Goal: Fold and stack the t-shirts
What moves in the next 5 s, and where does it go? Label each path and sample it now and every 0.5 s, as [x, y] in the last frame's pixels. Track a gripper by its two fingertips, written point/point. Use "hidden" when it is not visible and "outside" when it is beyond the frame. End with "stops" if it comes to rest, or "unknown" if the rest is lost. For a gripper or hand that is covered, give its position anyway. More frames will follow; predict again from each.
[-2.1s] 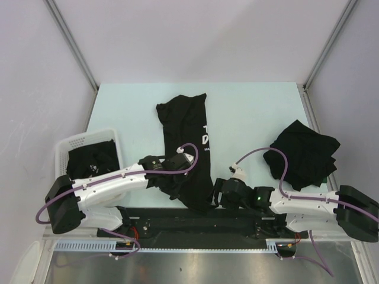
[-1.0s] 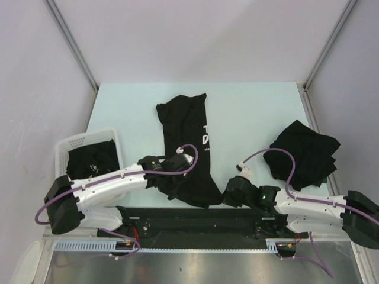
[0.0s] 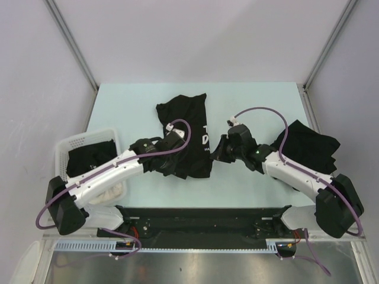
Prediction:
black t-shirt with white lettering: [187, 136] [187, 133] [186, 132] [186, 130] stops
robot's left gripper: [169, 169]/[169, 169] [169, 155]/[169, 155] [169, 143]/[169, 143] [166, 136]/[166, 136] [163, 133]/[163, 133] [161, 131]/[168, 132] [166, 132]/[168, 132] [170, 138]/[170, 138] [173, 138]/[173, 138] [173, 126]/[173, 126] [167, 125]/[167, 125]
robot's right gripper: [211, 157]/[211, 157] [212, 143]/[212, 143] [214, 130]/[214, 130] [209, 124]/[209, 124] [206, 120]/[206, 120] [200, 121]/[214, 124] [203, 121]/[216, 124] [206, 120]/[221, 124] [213, 118]/[228, 122] stops

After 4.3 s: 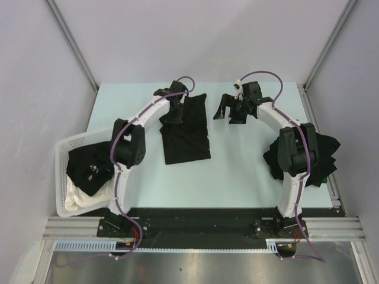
robot's left gripper: [175, 126]/[175, 126] [168, 126]/[168, 126] [169, 121]/[169, 121] [170, 120]/[170, 120] [161, 130]/[163, 130] [166, 161]/[170, 161] [166, 159]/[170, 159] [165, 160]/[169, 160] [164, 161]/[168, 161] [164, 165]/[168, 165] [166, 168]/[170, 169]
robot's right gripper: [215, 118]/[229, 122] [214, 119]/[228, 123] [212, 120]/[226, 124] [210, 122]/[225, 126] [206, 135]/[221, 137] [204, 146]/[219, 148] [201, 145]/[214, 147] [201, 150]/[213, 152] [201, 151]/[208, 153] [205, 154]/[206, 154] [207, 154]/[207, 154]

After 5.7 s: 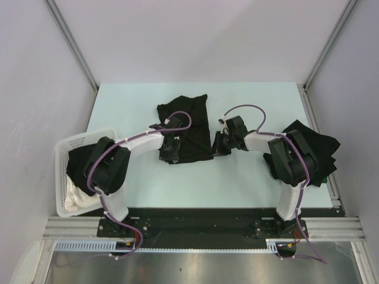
black t-shirt with white lettering: [187, 129] [188, 129] [188, 129] [188, 126] [186, 117] [185, 115] [185, 115] [184, 115] stops
robot's left gripper: [168, 161]/[174, 162] [169, 162]/[173, 162] [173, 163]/[173, 163] [173, 151]/[173, 151] [169, 132]/[169, 132] [165, 115]/[165, 115] [161, 113]/[161, 113] [157, 111]/[157, 111] [161, 110]/[161, 110] [157, 104]/[159, 104] [157, 106]/[160, 106]
robot's right gripper: [209, 155]/[209, 155] [211, 154]/[211, 154] [212, 154]/[212, 154] [213, 148]/[213, 149] [209, 120]/[209, 120] [203, 106]/[204, 106] [203, 104]/[204, 104] [206, 97]/[207, 97] [201, 98]/[205, 99] [196, 99]/[208, 100] [192, 95]/[204, 96]

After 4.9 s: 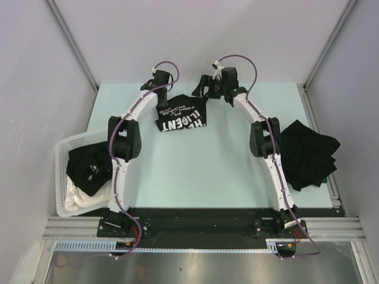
black t-shirt with white lettering: [182, 114] [182, 114] [182, 114] [182, 114] [182, 114] [182, 114] [182, 113] [183, 112] [185, 110] [187, 109] [189, 107]
robot's right gripper: [192, 95]/[204, 96] [190, 100]/[200, 103] [186, 97]/[195, 99] [187, 97]/[195, 99] [186, 98]/[193, 100] [188, 98]/[191, 99] [191, 97]/[191, 97] [194, 96]/[194, 96] [199, 94]/[199, 94] [202, 96]/[202, 96] [205, 90]/[205, 90]

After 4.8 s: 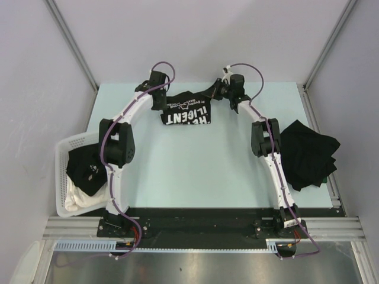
black t-shirt with white lettering: [187, 108] [191, 105] [193, 105] [194, 105] [194, 105] [194, 105] [194, 105] [194, 105] [194, 105] [192, 111] [188, 128]
robot's left gripper: [159, 109]/[163, 109] [160, 114]/[163, 114] [160, 116]/[163, 116] [164, 118]/[168, 118] [168, 117]/[172, 117] [169, 116]/[177, 115] [168, 115]/[178, 114] [171, 117]/[180, 115] [177, 117]/[178, 116] [178, 123]/[178, 123] [179, 148]/[179, 148]
robot's right gripper: [203, 93]/[203, 93] [208, 87]/[208, 87] [212, 85]/[212, 85] [209, 85]/[219, 88] [213, 91]/[224, 96] [214, 90]/[224, 93] [214, 89]/[224, 93] [214, 87]/[224, 91] [215, 88]/[225, 93] [216, 84]/[226, 89] [217, 82]/[227, 88]

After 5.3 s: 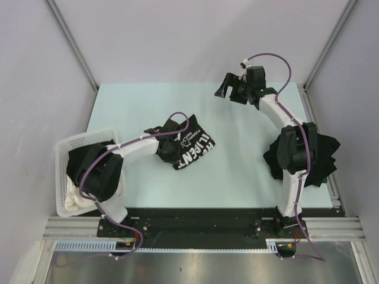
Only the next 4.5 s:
robot's left gripper: [178, 164]/[178, 164] [180, 170]/[180, 170] [180, 169]/[186, 170] [170, 150]/[180, 150] [161, 155]/[172, 153] [159, 151]/[171, 149] [154, 158]/[167, 156] stops
robot's right gripper: [215, 95]/[230, 99] [227, 100]/[246, 105] [231, 104]/[249, 110] [230, 106]/[247, 112] [233, 104]/[251, 110] [235, 104]/[252, 110] [237, 102]/[253, 109] [241, 101]/[257, 108] stops

